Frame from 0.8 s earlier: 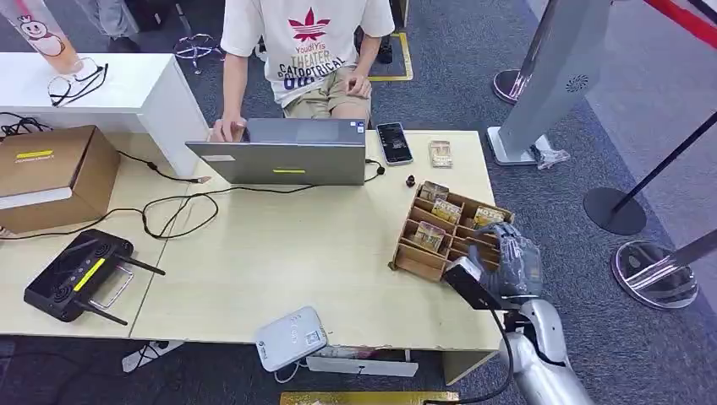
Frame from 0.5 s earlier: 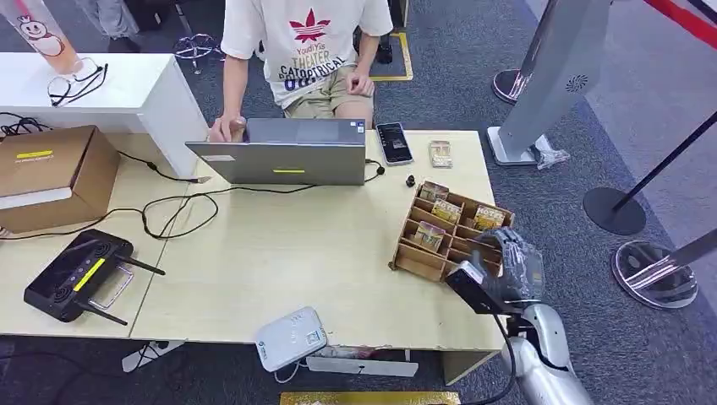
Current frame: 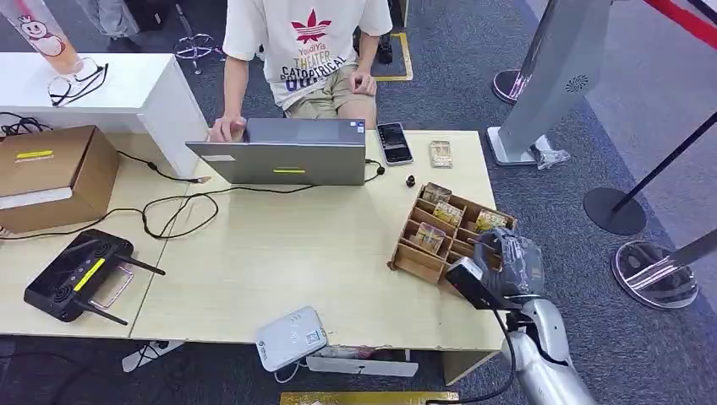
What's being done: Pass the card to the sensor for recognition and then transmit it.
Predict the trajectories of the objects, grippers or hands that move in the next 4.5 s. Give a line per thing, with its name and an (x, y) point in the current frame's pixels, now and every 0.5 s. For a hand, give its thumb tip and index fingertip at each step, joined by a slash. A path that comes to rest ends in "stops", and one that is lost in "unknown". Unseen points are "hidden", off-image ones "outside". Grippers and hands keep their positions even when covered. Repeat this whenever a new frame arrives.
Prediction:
yellow card: (491, 223) (490, 226) (481, 220) (472, 214) (461, 181) (437, 134) (410, 101) (389, 97) (408, 119) (437, 147)
robot hand: (482, 239)/(485, 232) (479, 237)/(481, 230) (478, 223)/(478, 214) (477, 209)/(476, 198) (477, 177)/(477, 168) (463, 133)/(459, 126) (434, 106)/(429, 91) (397, 127)/(406, 85) (396, 142)/(416, 90) (404, 156)/(434, 97)
human hand on the right: (351, 85)/(356, 93) (348, 84)/(352, 92) (348, 83)/(353, 91) (348, 83)/(354, 91) (365, 83)/(369, 92) (387, 93)/(391, 107) (393, 102)/(397, 116) (379, 93)/(381, 105) (403, 111)/(406, 120) (436, 136)/(442, 141)

